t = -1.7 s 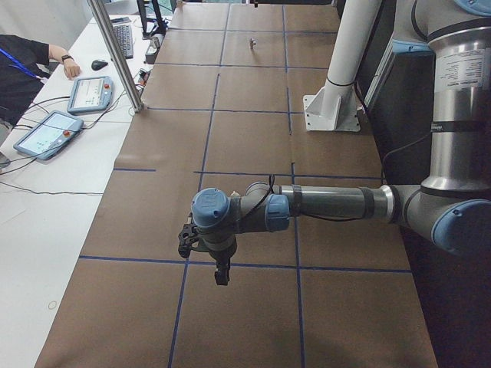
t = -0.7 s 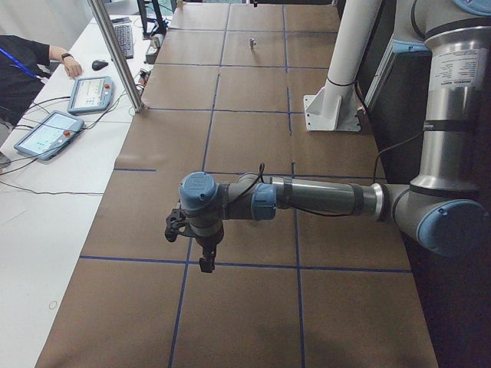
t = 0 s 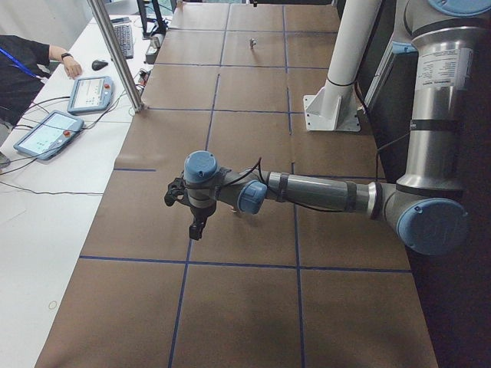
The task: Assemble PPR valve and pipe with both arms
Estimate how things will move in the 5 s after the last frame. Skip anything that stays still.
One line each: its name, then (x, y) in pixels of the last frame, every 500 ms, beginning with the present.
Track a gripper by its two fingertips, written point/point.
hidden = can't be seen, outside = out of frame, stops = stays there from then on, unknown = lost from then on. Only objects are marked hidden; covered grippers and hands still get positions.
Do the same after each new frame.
white and brass PPR valve: (234, 202) (234, 202) (234, 202) (234, 202) (234, 201) (233, 194) (233, 165) (234, 129) (235, 108) (236, 99) (238, 100)
robot's left gripper: (198, 239)/(209, 216) (218, 215)/(223, 194) (233, 206)/(236, 186) (233, 207)/(236, 188) (233, 206)/(235, 194) (232, 197)/(233, 190) (227, 166)/(228, 160) (234, 129)/(231, 124) (235, 106)/(231, 102) (238, 100)/(234, 96) (241, 102)/(238, 98)

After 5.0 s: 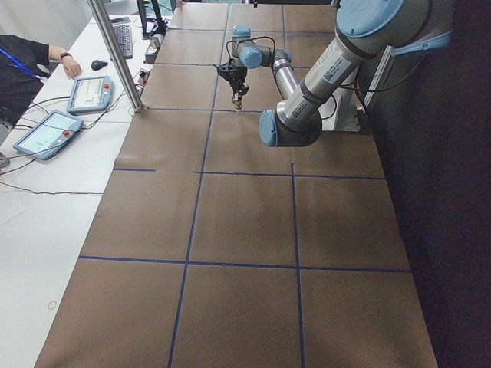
robot's left gripper: (242, 102)/(238, 99) (245, 103)/(241, 100) (247, 106)/(240, 99) (251, 105)/(244, 95) (248, 113)/(247, 102) (228, 143)/(234, 130) (210, 200)/(221, 180) (233, 256)/(239, 229) (239, 265)/(244, 237) stops
robot's right gripper: (254, 9)/(250, 4) (254, 9)/(251, 4) (254, 9)/(250, 4) (254, 9)/(250, 4) (254, 9)/(250, 3) (253, 9)/(249, 4) (251, 10)/(246, 5) (248, 17)/(244, 11) (248, 29)/(244, 23) (248, 39)/(245, 32) (251, 44)/(247, 38)

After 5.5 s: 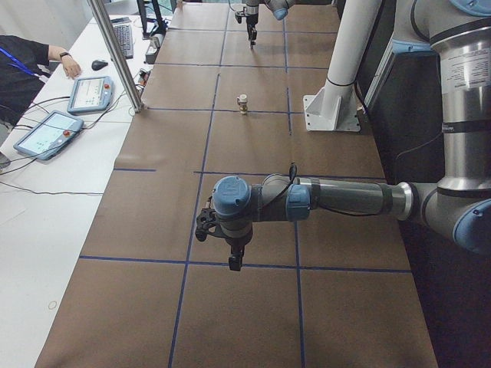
small metal pipe fitting: (252, 44) (251, 42) (245, 46) (238, 52) (242, 73) (244, 84) (245, 88) (246, 91) stops
robot's right gripper: (251, 46)/(249, 42) (250, 45)/(249, 43) (239, 45)/(238, 43) (236, 55)/(236, 53) (241, 75)/(241, 73) (240, 88)/(240, 84) (243, 91)/(243, 88) stops

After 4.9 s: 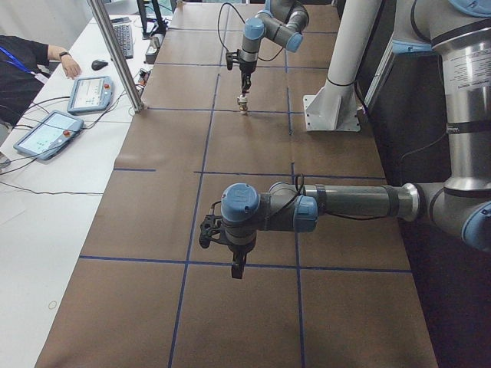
robot's right gripper: (242, 93)/(242, 89) (241, 93)/(241, 90) (242, 93)/(242, 90) (244, 95)/(243, 91) (244, 95)/(243, 92) (244, 96)/(243, 92) (244, 97)/(243, 90) (242, 95)/(240, 84) (226, 76)/(224, 66) (213, 44)/(209, 36) (225, 18)/(218, 12)

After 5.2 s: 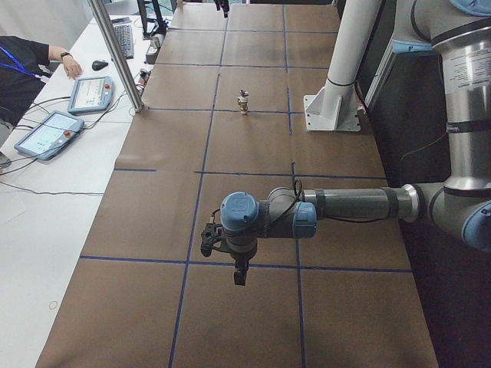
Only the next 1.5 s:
robot's right gripper: (233, 12)/(226, 6) (250, 7)/(245, 2) stops

